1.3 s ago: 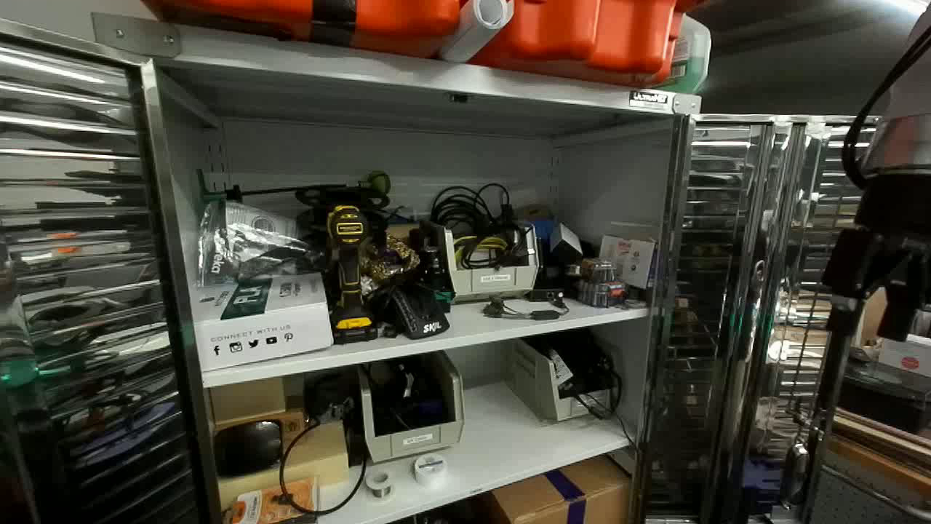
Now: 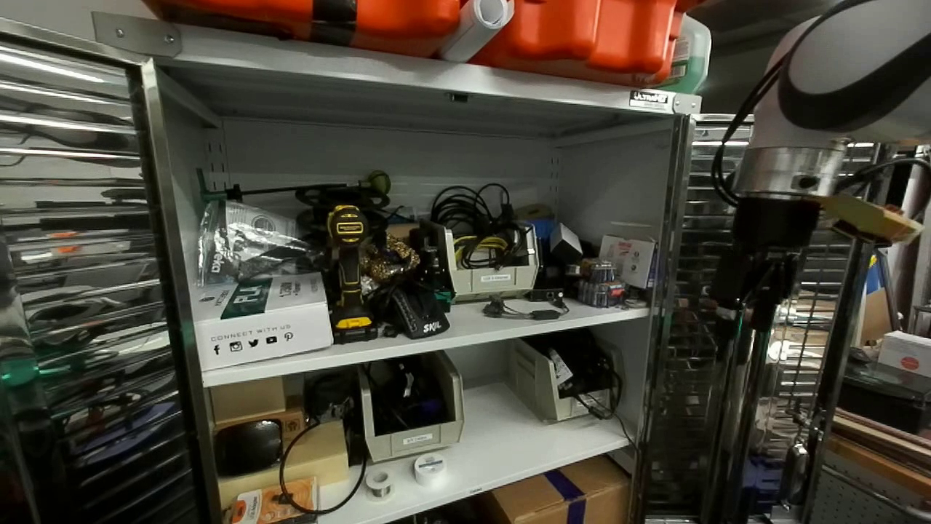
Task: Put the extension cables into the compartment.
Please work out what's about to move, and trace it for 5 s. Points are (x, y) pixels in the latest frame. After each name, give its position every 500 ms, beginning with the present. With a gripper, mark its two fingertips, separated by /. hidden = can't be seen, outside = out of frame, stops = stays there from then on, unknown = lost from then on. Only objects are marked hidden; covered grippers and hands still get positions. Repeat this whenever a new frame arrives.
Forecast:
gripper: (758, 331)/(726, 339) (677, 312)/(661, 327) (634, 302)/(630, 320) (632, 300)/(628, 318) (611, 308)/(612, 329) (554, 310)/(566, 331) (539, 295)/(554, 313) (533, 306)/(553, 319) (534, 313)/(547, 320) (535, 315)/(544, 319) (516, 305)/(526, 310)

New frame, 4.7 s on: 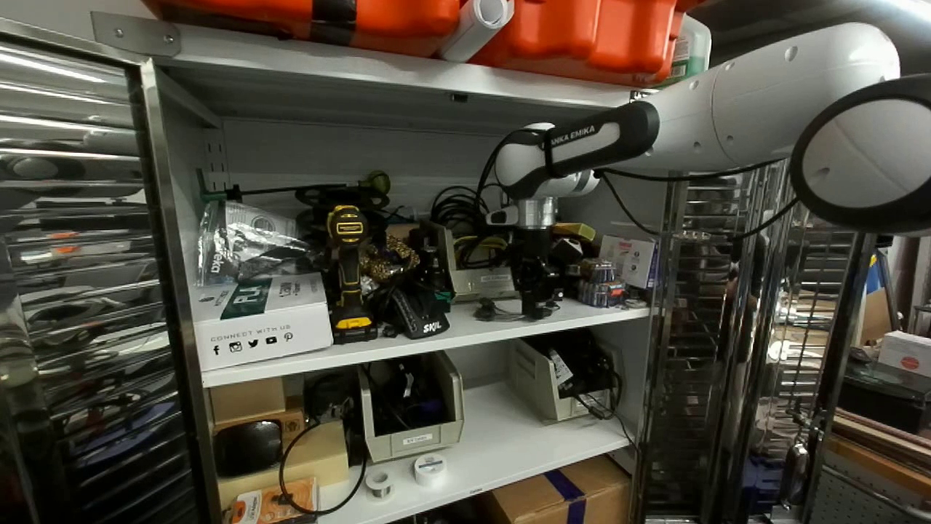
black cable with adapter: (515, 310) (504, 301) (497, 289) (499, 283) (498, 261) (489, 249) stops
gripper: (529, 314)/(538, 318) (515, 304)/(525, 310) (514, 284)/(519, 294) (514, 271)/(514, 284) (519, 233)/(515, 245) (500, 193)/(492, 204) (477, 197)/(467, 207) (483, 216)/(471, 229) (491, 187)/(464, 214) (481, 201)/(453, 225) (506, 227)/(478, 245)

